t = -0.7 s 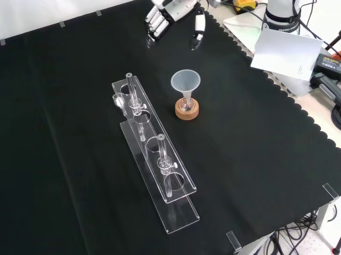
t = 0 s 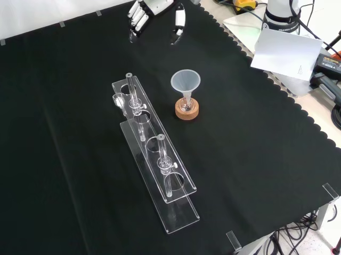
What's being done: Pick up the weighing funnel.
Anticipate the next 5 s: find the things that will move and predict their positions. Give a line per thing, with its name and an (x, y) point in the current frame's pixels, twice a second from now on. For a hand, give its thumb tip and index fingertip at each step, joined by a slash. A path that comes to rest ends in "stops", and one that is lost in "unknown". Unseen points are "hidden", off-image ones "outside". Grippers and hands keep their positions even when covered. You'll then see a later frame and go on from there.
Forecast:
white five-fingered robot hand: (173, 43)/(132, 40) (156, 52)/(119, 53) (143, 67)/(109, 69) (139, 81)/(105, 84) (139, 89)/(105, 92) (139, 95)/(107, 100) (139, 98)/(107, 103) (137, 99)/(106, 103) (136, 98)/(106, 103) stops

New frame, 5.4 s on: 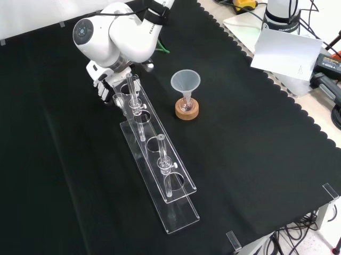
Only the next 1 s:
clear glass weighing funnel: (120, 103) (122, 99) (119, 82)
white five-fingered robot hand: (134, 101)/(109, 104) (131, 97)/(115, 98) (129, 81)/(111, 81)

